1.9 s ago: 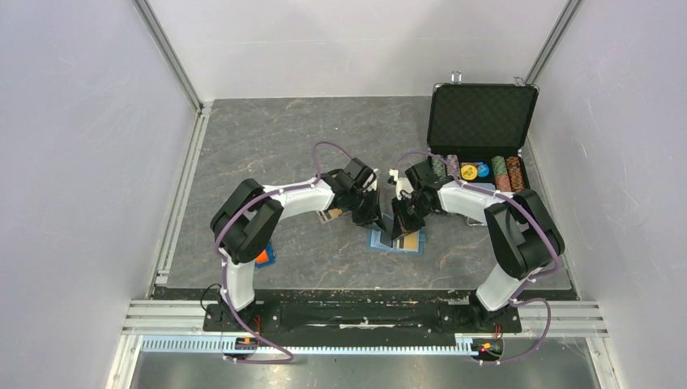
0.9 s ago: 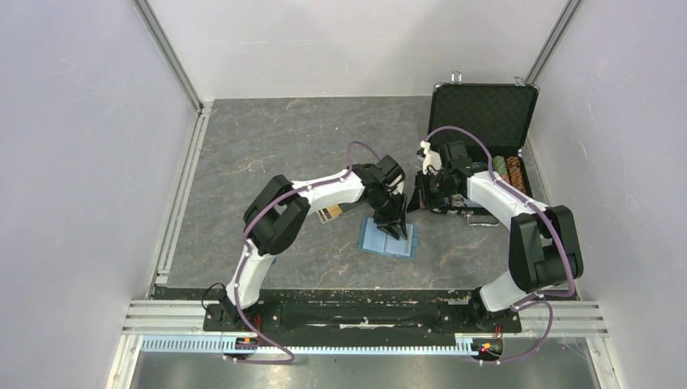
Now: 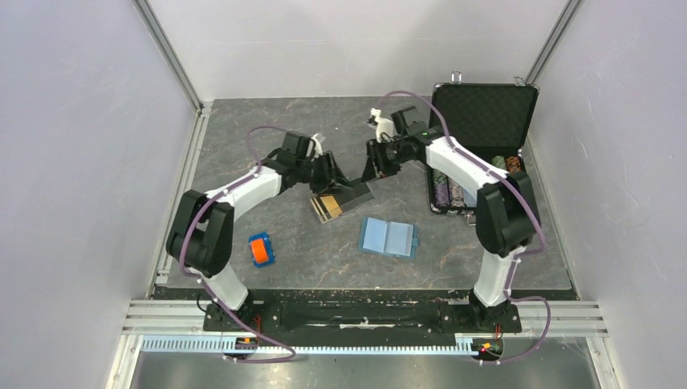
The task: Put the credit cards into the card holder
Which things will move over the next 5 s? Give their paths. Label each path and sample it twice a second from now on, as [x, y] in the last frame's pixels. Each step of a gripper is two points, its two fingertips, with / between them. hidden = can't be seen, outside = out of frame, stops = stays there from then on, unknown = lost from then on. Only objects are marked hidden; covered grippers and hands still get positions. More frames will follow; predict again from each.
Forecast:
gold credit card with black stripe: [328, 205] [328, 205] [328, 205] [328, 205] [329, 204] [329, 203] [328, 203] [327, 205] [326, 207] [326, 206] [345, 202]
robot's left gripper: [344, 192]/[353, 187] [312, 202]/[319, 199] [325, 201]/[325, 201] [319, 210]/[319, 210] [320, 211]/[320, 211] [320, 212]/[320, 212] [320, 213]/[320, 213] [320, 213]/[320, 213] [319, 216]/[319, 216] [319, 214]/[319, 214] [334, 194]/[338, 194]
robot's right gripper: [362, 181]/[367, 180] [332, 199]/[341, 197] [334, 203]/[345, 201] [334, 204]/[343, 203] [332, 205]/[341, 204] [330, 202]/[335, 202] [332, 201]/[332, 201] [330, 201]/[331, 201] [325, 207]/[326, 208] [327, 209]/[327, 209] [341, 193]/[341, 193]

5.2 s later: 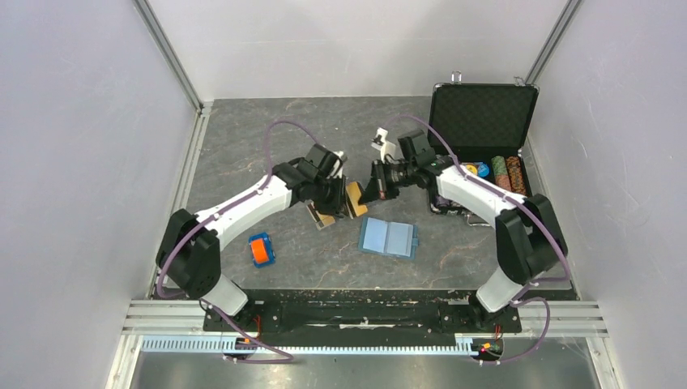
gold credit card with black stripe: [355, 200] [380, 216] [400, 234] [402, 241] [402, 238] [398, 234] [398, 233] [397, 237] [397, 234] stops
robot's left gripper: [345, 214]/[348, 214] [358, 240]/[362, 240] [367, 242]/[368, 242] [368, 244]/[368, 244] stops
robot's right gripper: [359, 201]/[359, 201] [393, 218]/[393, 218] [404, 236]/[404, 236] [406, 243]/[406, 243] [406, 243]/[406, 243] [403, 235]/[403, 235] [403, 238]/[403, 238] [401, 240]/[401, 240] [400, 237]/[400, 237] [401, 233]/[401, 233] [402, 232]/[402, 232]

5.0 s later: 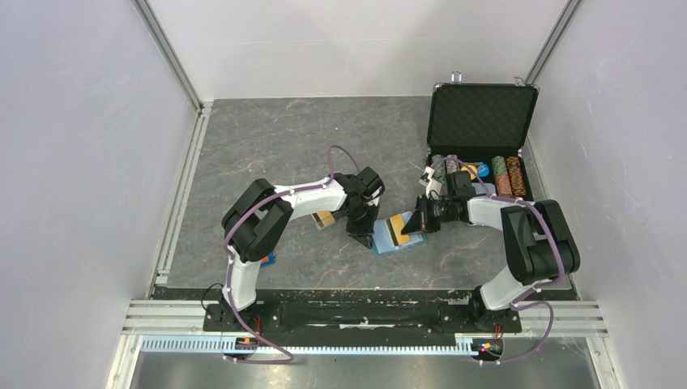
gold credit card with black stripe: [397, 230] [398, 227] [399, 225] [403, 225] [403, 212] [400, 214] [398, 220] [396, 222] stops
robot's right gripper: [402, 232]/[402, 232] [402, 231]/[402, 231] [403, 224]/[403, 224] [408, 227]/[408, 227] [407, 213]/[407, 213] [405, 214]/[405, 214] [400, 224]/[400, 224] [399, 226]/[399, 226] [398, 222]/[398, 222] [403, 221]/[403, 221] [397, 225]/[397, 225]

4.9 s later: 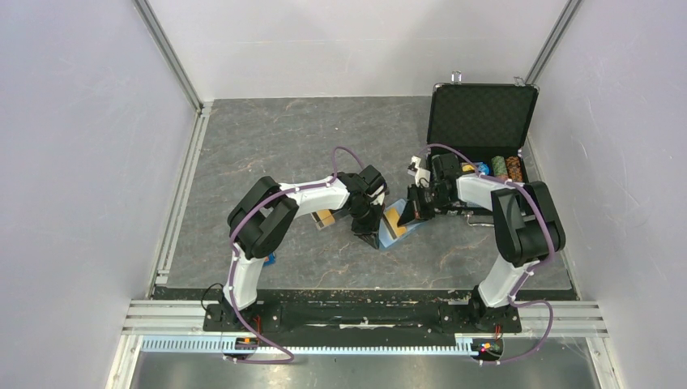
blue card holder: [397, 222] [393, 224] [392, 221] [391, 220] [392, 218] [392, 223] [393, 226] [394, 232] [393, 235] stops
gold credit card with black stripe: [394, 224] [390, 225] [389, 221] [389, 219] [392, 216] [390, 222] [390, 226] [383, 233] [381, 235] stops
robot's left gripper: [377, 246]/[377, 246] [376, 248]/[376, 248] [373, 246]/[373, 246] [365, 240]/[365, 240] [364, 240]/[364, 240] [364, 239]/[364, 239] [364, 238]/[364, 238] [364, 237]/[364, 237] [364, 237]/[364, 237] [362, 232]/[363, 232] [361, 232]/[372, 229]
robot's right gripper: [398, 225]/[398, 225] [390, 227]/[392, 227] [392, 223]/[392, 223] [393, 220]/[393, 220] [396, 218]/[396, 218] [395, 223]/[395, 223] [394, 227]/[394, 227] [389, 236]/[389, 236] [383, 236]/[389, 236] [379, 237]/[390, 239] [377, 225]/[391, 226]

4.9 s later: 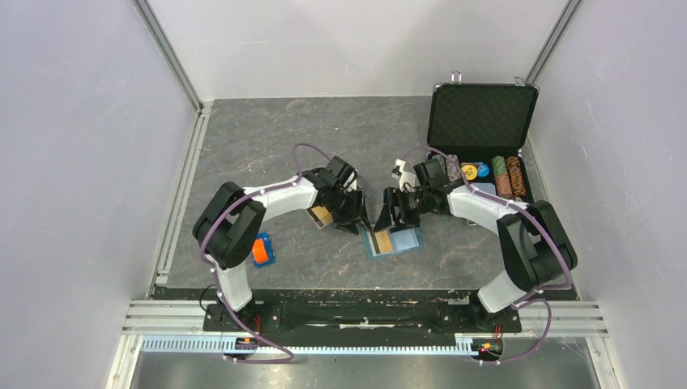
blue card holder: [392, 237] [392, 237] [387, 237] [383, 238] [380, 239] [379, 240] [380, 237] [379, 240] [372, 240] stops
clear tray with gold cards: [335, 202] [336, 203] [334, 202] hidden [324, 175] stops
robot's left gripper: [359, 232]/[370, 230] [366, 230]/[379, 226] [350, 235]/[367, 234] [332, 206]/[347, 203] [343, 233]/[359, 231] [353, 234]/[365, 231] [367, 224]/[375, 222] [378, 235]/[379, 235] [369, 234]/[369, 234] stops
robot's right gripper: [375, 229]/[389, 230] [402, 223]/[419, 223] [406, 239]/[414, 239] [400, 246]/[408, 246] [402, 239]/[411, 238] [400, 247]/[405, 246] [397, 247]/[400, 247] [392, 245]/[394, 245] [383, 248]/[384, 248] [378, 245]/[382, 244] [384, 234]/[390, 232]

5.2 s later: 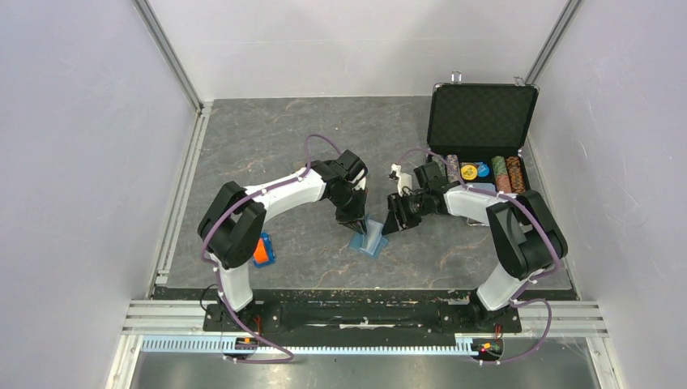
blue card holder: [369, 237] [367, 236] [363, 237] [362, 236] [359, 234] [353, 234] [343, 242] [341, 240] [339, 237] stops
robot's left gripper: [365, 232]/[365, 232] [365, 233]/[365, 233] [365, 233]/[365, 233] [364, 233]/[364, 233] [350, 226]/[350, 226] [341, 223]/[341, 223] [333, 225]/[333, 225] [325, 217]/[325, 217] stops
robot's right gripper: [383, 233]/[389, 231] [381, 244]/[383, 244] [376, 246]/[379, 245] [374, 244]/[374, 244] [372, 243]/[372, 243] [367, 253]/[367, 252] [356, 266]/[356, 262] [361, 270]/[361, 267] [358, 244]/[366, 236] [340, 237]/[348, 230] [346, 250]/[347, 249]

